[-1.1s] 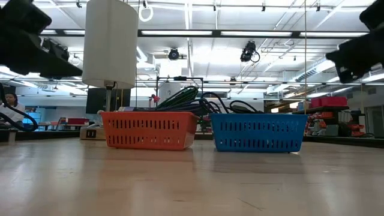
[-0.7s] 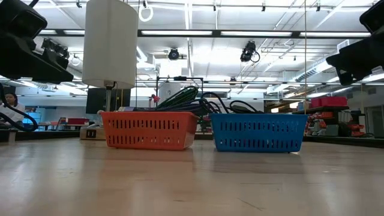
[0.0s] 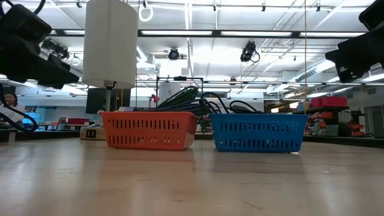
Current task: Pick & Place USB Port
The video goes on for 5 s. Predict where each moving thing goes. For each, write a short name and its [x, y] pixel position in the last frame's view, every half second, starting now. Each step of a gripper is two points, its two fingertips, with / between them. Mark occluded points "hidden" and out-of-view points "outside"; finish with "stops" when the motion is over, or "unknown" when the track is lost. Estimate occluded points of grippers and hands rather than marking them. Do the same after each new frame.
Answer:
robot's left gripper: [76, 79]/[66, 75] [99, 64]/[97, 59] [105, 62]/[106, 58] [104, 67]/[106, 63] [101, 69]/[105, 65] [100, 69]/[104, 65] [100, 69]/[104, 65] [100, 69]/[104, 65] [105, 64]/[107, 60] [95, 52]/[88, 46] [95, 48]/[87, 40]
robot's right gripper: [338, 48]/[327, 57] [320, 51]/[313, 58] [310, 43]/[306, 51] [298, 57]/[298, 63] [296, 64]/[298, 69] [296, 61]/[298, 66] [309, 52]/[302, 57] stops

